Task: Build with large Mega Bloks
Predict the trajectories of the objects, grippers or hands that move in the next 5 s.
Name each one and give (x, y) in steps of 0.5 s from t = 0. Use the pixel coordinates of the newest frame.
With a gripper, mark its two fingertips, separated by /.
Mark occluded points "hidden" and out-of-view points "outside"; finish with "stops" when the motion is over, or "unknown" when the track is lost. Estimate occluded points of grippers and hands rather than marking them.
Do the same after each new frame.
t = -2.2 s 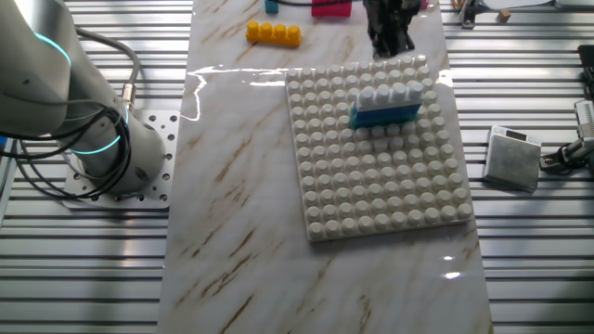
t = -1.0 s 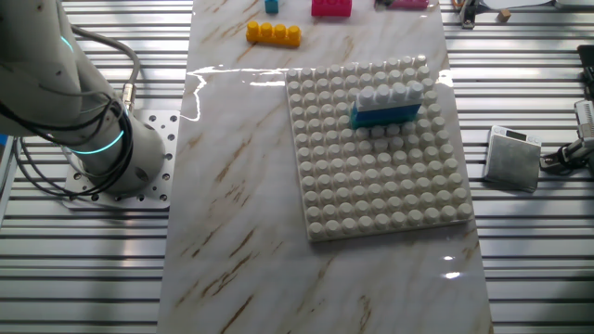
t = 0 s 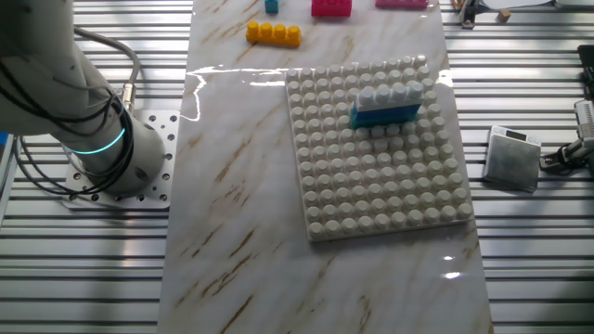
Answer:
gripper: outside outside outside outside outside outside outside outside/(406, 2) outside/(407, 5) stops

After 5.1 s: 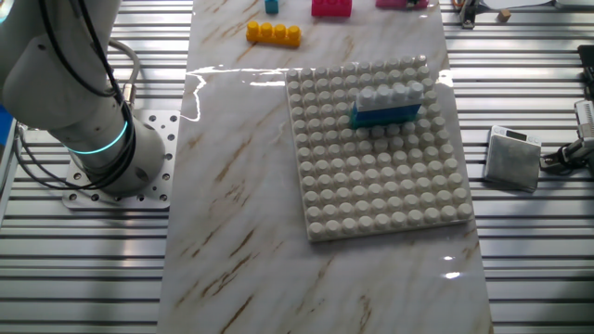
pink four-stud block: (402, 1) (401, 1) (396, 0) (385, 0) (382, 0) (383, 0) (384, 7) (385, 22) (385, 35) (386, 35) (387, 46)
gripper: outside/(408, 9) outside/(408, 5) outside/(403, 3) outside/(390, 4) outside/(391, 3) outside/(391, 4) (389, 4)/(392, 14) (390, 31)/(395, 41) (389, 32)/(394, 43) (388, 32)/(392, 43) (391, 47)/(395, 58)

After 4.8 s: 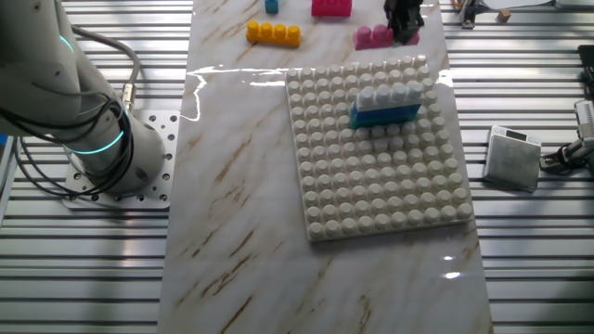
pink four-stud block: (386, 36) (390, 62) (395, 85) (396, 86) (397, 87) (394, 87) (393, 88) (393, 89) stops
gripper: (391, 36)/(394, 47) (394, 59)/(399, 70) (400, 78)/(406, 90) (401, 80)/(406, 92) (402, 81)/(407, 93) (399, 81)/(404, 93) (397, 82)/(401, 94) (398, 83)/(402, 95) stops

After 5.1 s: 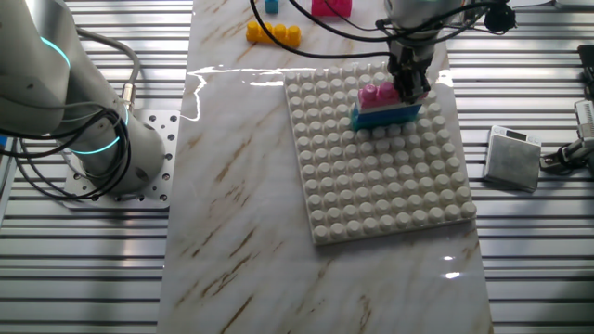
gripper: (398, 87)/(402, 99) (398, 87)/(402, 99) (398, 87)/(402, 99) (399, 84)/(404, 99) (397, 74)/(404, 91) (393, 68)/(400, 82) (396, 79)/(396, 80) (392, 85)/(392, 85) (391, 88)/(391, 88) (390, 88)/(390, 88) (396, 85)/(396, 85)

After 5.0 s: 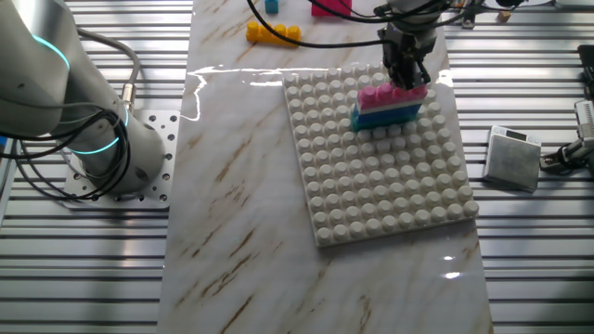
gripper: (396, 85)/(396, 85) (408, 82)/(408, 82) (408, 84)/(408, 84) (408, 83)/(408, 83) (403, 80)/(403, 80) (391, 84)/(391, 84) (390, 85)/(390, 85) (390, 84)/(390, 84) (400, 65)/(400, 65) (408, 59)/(408, 59) (409, 58)/(409, 58)

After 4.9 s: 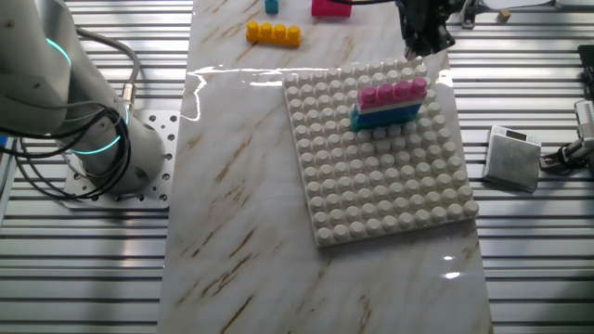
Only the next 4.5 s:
gripper: (408, 58)/(408, 58) (406, 59)/(406, 59) (398, 48)/(398, 48) (373, 23)/(373, 23) (371, 22)/(371, 22) (371, 22)/(371, 22) (354, 11)/(354, 11) outside outside outside

